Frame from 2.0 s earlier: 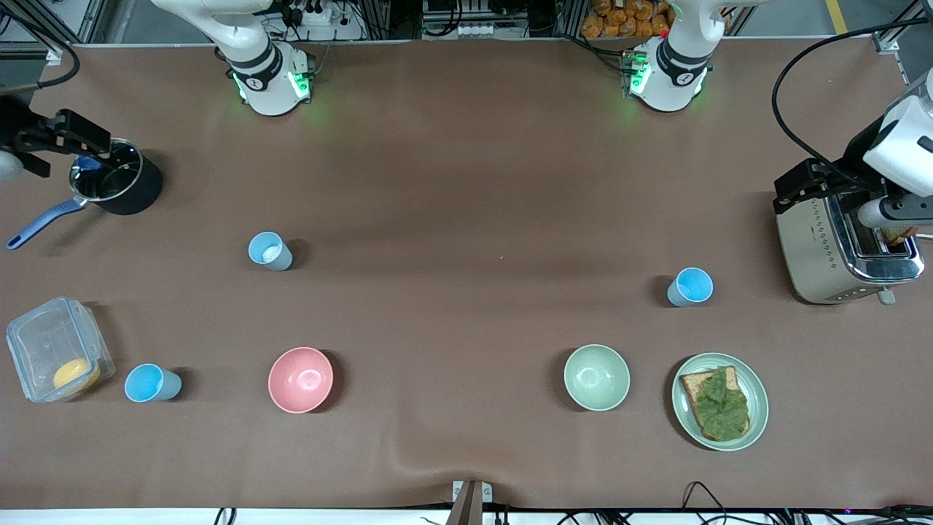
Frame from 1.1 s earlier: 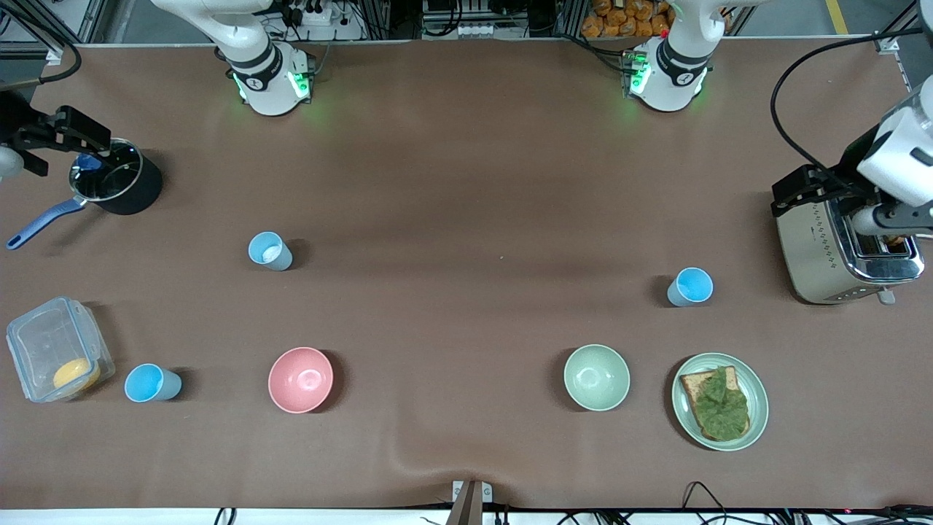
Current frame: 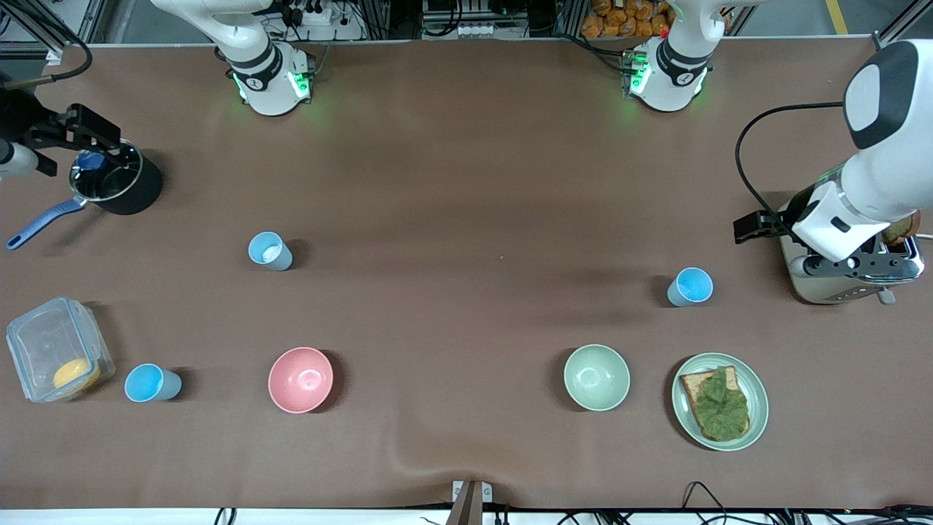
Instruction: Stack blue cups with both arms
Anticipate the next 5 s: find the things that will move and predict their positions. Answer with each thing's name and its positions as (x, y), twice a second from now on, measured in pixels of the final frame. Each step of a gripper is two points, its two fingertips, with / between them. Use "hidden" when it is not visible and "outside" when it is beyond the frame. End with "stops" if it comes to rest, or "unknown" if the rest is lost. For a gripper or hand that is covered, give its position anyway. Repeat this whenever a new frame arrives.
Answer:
bright blue cup: (690, 287) (690, 287) (690, 287) (690, 287) (690, 287) (690, 287) (687, 287) (681, 286) (688, 277) (695, 269) (691, 267)
robot's left gripper: (740, 240)/(793, 238) (732, 248)/(783, 245) (732, 257)/(780, 254) (722, 268)/(768, 265) (714, 279)/(756, 275) (699, 287)/(739, 283) (694, 288)/(724, 286) (692, 290)/(695, 289) (702, 293)/(703, 293) (716, 272)/(718, 272) (710, 270)/(712, 270)
robot's right gripper: (60, 170)/(124, 161) (59, 168)/(124, 159) (60, 168)/(124, 159) (71, 168)/(135, 157) (70, 168)/(135, 157) (69, 168)/(133, 157) (69, 168)/(134, 158) (99, 199)/(158, 188) (116, 216)/(172, 205) (137, 230)/(190, 220) (180, 247)/(227, 237)

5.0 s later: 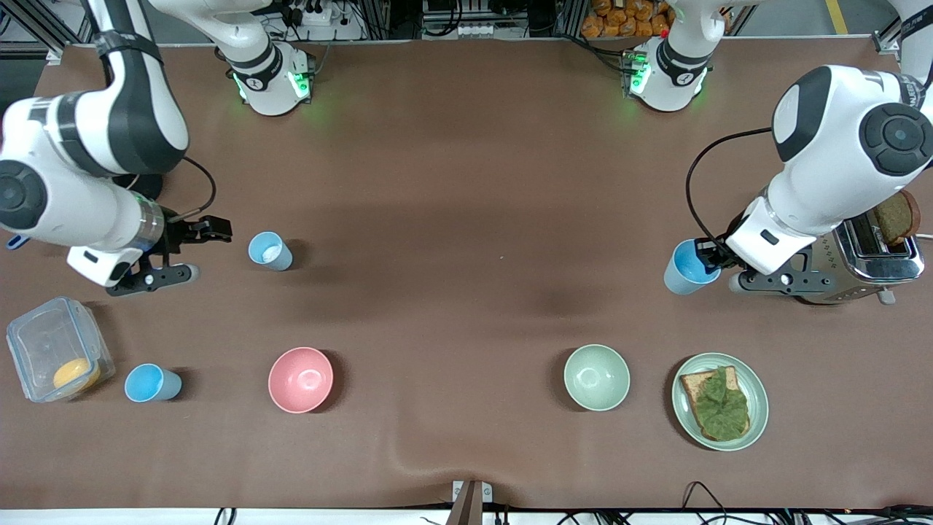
pale blue cup: (270, 251) (270, 251) (270, 251) (270, 251) (277, 248) (318, 243) (378, 238) (437, 233) (451, 234) stops
bright blue cup: (691, 267) (687, 267) (654, 261) (626, 257) (611, 257) (606, 258) (606, 260) (606, 262) (587, 255) (532, 232) (468, 228)
robot's left gripper: (710, 270)/(712, 270) (708, 270)/(709, 270) (668, 261)/(669, 261) (643, 256)/(644, 256) (632, 257)/(633, 257) (620, 258)/(621, 258) (620, 262)/(622, 262) (623, 263)/(624, 263) (602, 254)/(604, 254) (558, 233)/(559, 232) (477, 215)/(479, 215)
robot's right gripper: (180, 247)/(226, 237) (199, 238)/(240, 231) (218, 249)/(256, 242) (232, 253)/(261, 248) (264, 249)/(265, 248) (277, 248)/(279, 247) (378, 228)/(379, 228) (439, 226)/(440, 226) (420, 229)/(438, 233) (313, 226)/(354, 235) (169, 221)/(213, 220)

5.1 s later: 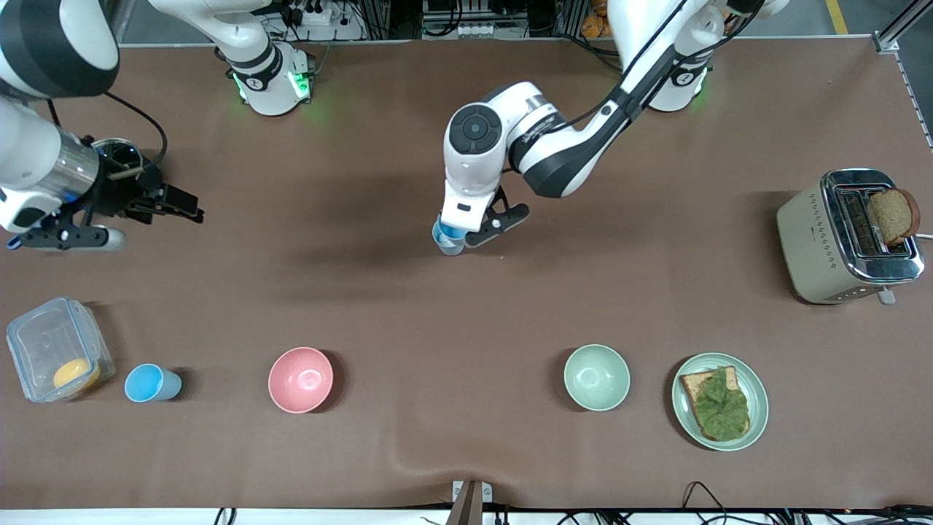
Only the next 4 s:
robot's left gripper: (471, 219)/(472, 218) (459, 221)/(460, 221) (449, 235)/(466, 224) (561, 273)/(608, 251) (704, 270)/(762, 260) (745, 232)/(807, 228) (757, 210)/(819, 206) (770, 211)/(831, 205) (782, 200)/(844, 193)
robot's right gripper: (152, 218)/(200, 217) (116, 214)/(169, 211) (105, 211)/(161, 209) (102, 205)/(159, 203) (99, 201)/(157, 198) stops

